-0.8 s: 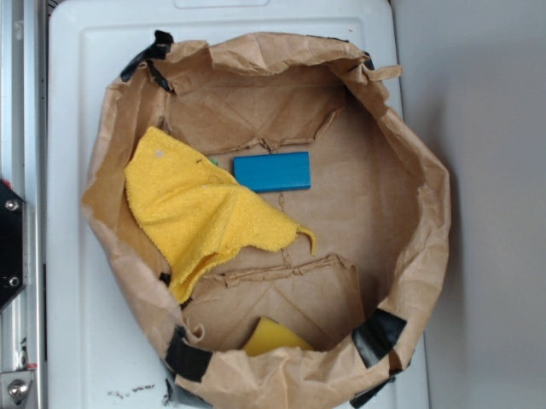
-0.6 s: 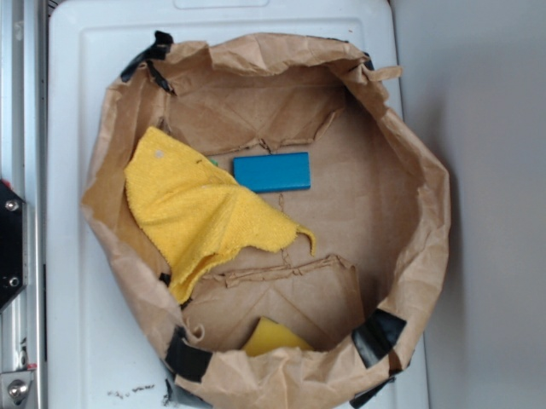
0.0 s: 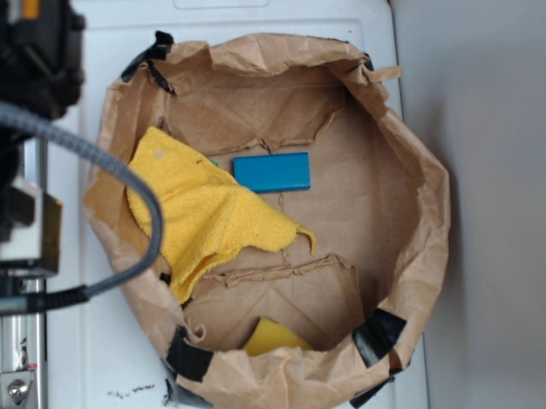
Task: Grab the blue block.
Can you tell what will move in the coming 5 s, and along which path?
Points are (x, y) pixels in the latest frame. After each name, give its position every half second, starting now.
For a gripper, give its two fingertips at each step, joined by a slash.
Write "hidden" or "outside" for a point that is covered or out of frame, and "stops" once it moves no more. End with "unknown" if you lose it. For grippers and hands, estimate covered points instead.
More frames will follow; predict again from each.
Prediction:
black robot gripper: (58, 232)/(58, 98) (79, 229)/(79, 99) (169, 242)/(169, 135) (225, 241)/(225, 149) (231, 239)/(231, 149) (289, 242)/(286, 160) (351, 245)/(342, 170) (356, 244)/(346, 169) (308, 198)/(296, 126) (271, 194)/(261, 125) (262, 222)/(254, 156)

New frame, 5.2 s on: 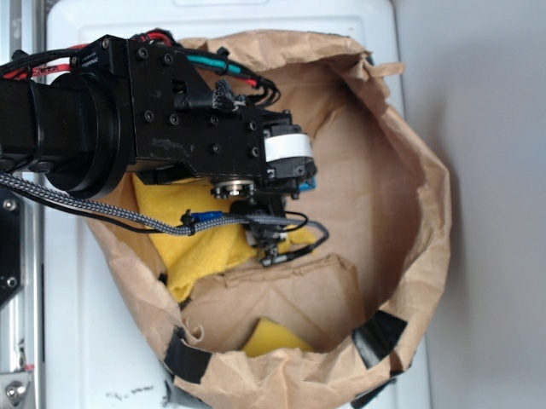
blue block: (276, 176) (278, 181) (278, 183) (278, 183) (278, 183) (278, 183) (266, 182) (253, 181) (253, 181) (253, 181) (258, 181)
black robot gripper: (266, 232)/(258, 166) (266, 221)/(262, 176) (269, 214)/(269, 176) (281, 201)/(277, 153) (296, 201)/(287, 139) (312, 209)/(302, 145) (308, 213)/(298, 156) (297, 214)/(289, 160) (278, 209)/(275, 135) (244, 222)/(242, 148) (251, 225)/(249, 157)

